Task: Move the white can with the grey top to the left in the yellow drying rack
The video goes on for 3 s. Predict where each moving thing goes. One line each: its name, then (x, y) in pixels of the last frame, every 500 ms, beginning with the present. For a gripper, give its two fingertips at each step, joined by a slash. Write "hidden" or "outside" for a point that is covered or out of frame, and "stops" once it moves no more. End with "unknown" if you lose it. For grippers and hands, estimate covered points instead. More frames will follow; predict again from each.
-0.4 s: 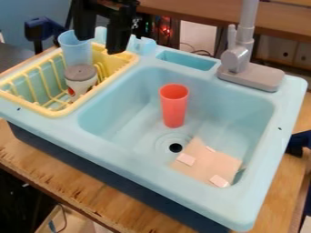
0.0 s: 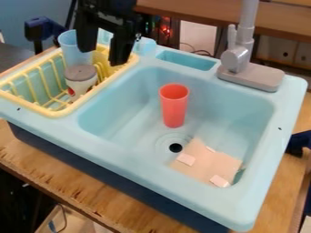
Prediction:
white can with grey top: (82, 83) (82, 83) (82, 83) (75, 87) (64, 91) (55, 94) (53, 95)
black robot gripper: (87, 51)/(118, 64) (93, 53)/(122, 63) (99, 54)/(125, 62) (92, 67)/(118, 76) (83, 76)/(109, 86) (77, 77)/(104, 87) (77, 77)/(104, 87)

